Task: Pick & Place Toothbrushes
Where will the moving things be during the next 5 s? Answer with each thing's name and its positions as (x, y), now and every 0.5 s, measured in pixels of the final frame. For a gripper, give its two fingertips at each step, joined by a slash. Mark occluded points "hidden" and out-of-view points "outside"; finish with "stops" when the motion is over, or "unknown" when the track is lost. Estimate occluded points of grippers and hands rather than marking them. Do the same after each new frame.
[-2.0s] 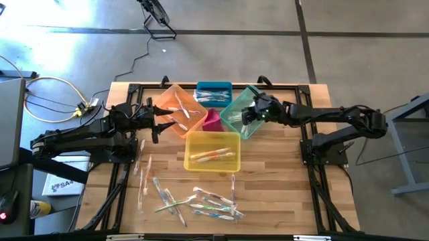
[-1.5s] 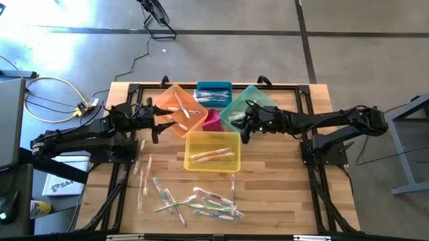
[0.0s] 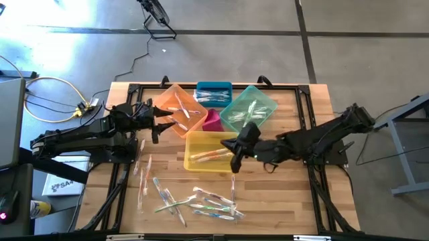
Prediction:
pink wrapped toothbrush: (233, 195) (233, 195) (233, 195) (233, 195) (233, 195) (233, 195) (233, 195) (232, 197) (229, 195) (229, 192) (227, 184)
teal wrapped toothbrush: (223, 207) (223, 207) (223, 207) (223, 207) (223, 207) (223, 207) (223, 207) (224, 207) (233, 205) (238, 204) (234, 204)
robot's right gripper: (222, 140)/(223, 140) (215, 170)/(215, 170) (226, 190)/(227, 190) (232, 190)/(232, 190) (232, 187)/(233, 187) (230, 187)/(236, 184) (230, 187)/(235, 184) (232, 189)/(237, 187) (237, 187)/(238, 187) (236, 185)/(236, 185) (228, 174)/(228, 174)

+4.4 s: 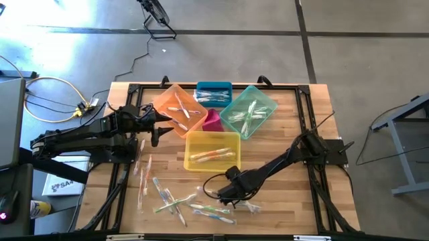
pink wrapped toothbrush: (229, 193) (228, 187) (223, 171) (210, 151) (198, 132) (194, 123) (193, 120) stops
teal wrapped toothbrush: (239, 204) (235, 204) (229, 206) stops
robot's left gripper: (172, 119)/(173, 128) (172, 119)/(173, 128) (172, 119)/(173, 127) (175, 121)/(175, 130) (175, 120)/(175, 129) (188, 117)/(189, 126) (197, 120)/(196, 128) (197, 119)/(196, 127) (197, 119)/(196, 127) stops
robot's right gripper: (238, 186)/(238, 186) (231, 177)/(231, 177) (219, 163)/(219, 162) (210, 143)/(210, 143) (196, 126)/(196, 126) (194, 119)/(194, 119) stops

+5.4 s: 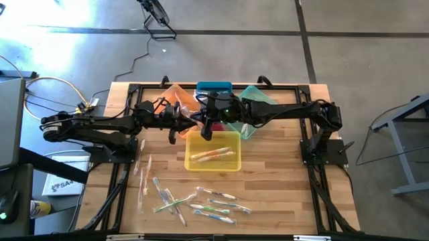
pink wrapped toothbrush: (192, 118) (191, 118) (191, 118) (185, 109) (179, 101) (177, 101) (177, 106) (179, 108) stops
robot's left gripper: (197, 122)/(197, 123) (197, 122)/(197, 123) (197, 122)/(197, 122) (196, 117)/(196, 117) (182, 99)/(182, 100) (175, 101)/(175, 101) (178, 107)/(178, 107) (179, 109)/(179, 110) (177, 108)/(180, 109) stops
robot's right gripper: (192, 117)/(192, 116) (192, 117)/(192, 117) (191, 120)/(193, 113) (203, 119)/(205, 112) (208, 122)/(209, 116) stops

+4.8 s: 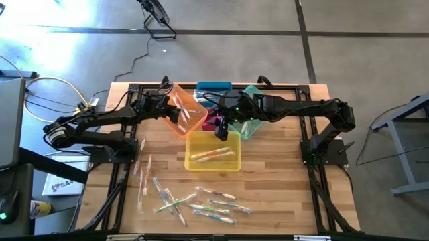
robot's left gripper: (177, 107)/(180, 109) (179, 106)/(180, 107) (180, 106)/(180, 106) (183, 107)/(183, 107) (182, 105)/(182, 105) (177, 105)/(177, 105) (180, 111)/(180, 111) (184, 128)/(184, 128) (183, 138)/(183, 138) (185, 157)/(185, 157) (178, 177)/(178, 177)
robot's right gripper: (208, 122)/(209, 116) (208, 122)/(209, 116) (208, 120)/(210, 115) (210, 117)/(210, 117) (209, 116)/(209, 116) (216, 110)/(217, 110) (233, 119)/(233, 118) (237, 128)/(237, 128) (237, 129)/(237, 129) (237, 131)/(237, 131) (236, 141)/(236, 141)

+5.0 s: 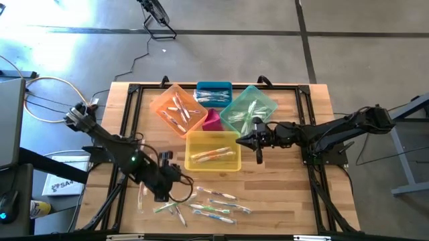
green wrapped toothbrush: (175, 204) (175, 204) (175, 204) (175, 204) (175, 204) (175, 204) (175, 201) (176, 196) (183, 181) (195, 165) (211, 151)
robot's left gripper: (178, 177)/(178, 177) (176, 185)/(176, 185) (179, 185)/(180, 191) (180, 191)/(181, 199) (179, 196)/(181, 203) (179, 196)/(181, 203) (180, 199)/(180, 200) (181, 195)/(181, 195) (186, 186)/(186, 186) (204, 161)/(204, 161) (218, 149)/(218, 149)

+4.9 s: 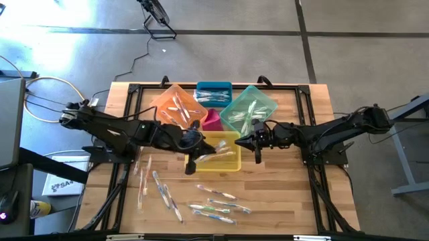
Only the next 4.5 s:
green wrapped toothbrush: (210, 152) (217, 147) (224, 143) (228, 141) (230, 142) (231, 142) (231, 143) (231, 143) (231, 142) (230, 138)
robot's left gripper: (216, 150)/(216, 151) (222, 137)/(223, 138) (227, 138)/(227, 138) (233, 140)/(233, 141) (234, 140)/(234, 141) (234, 140)/(234, 141) (234, 140)/(234, 141) (233, 137)/(233, 144) (233, 136)/(233, 145) (228, 134)/(228, 143)
robot's right gripper: (235, 142)/(235, 142) (228, 147)/(228, 146) (228, 151)/(227, 141) (228, 151)/(227, 141) (227, 150)/(227, 143) (227, 147)/(227, 145) (227, 147)/(227, 146) (227, 147)/(227, 146) (227, 146)/(227, 145) (226, 141)/(226, 140)

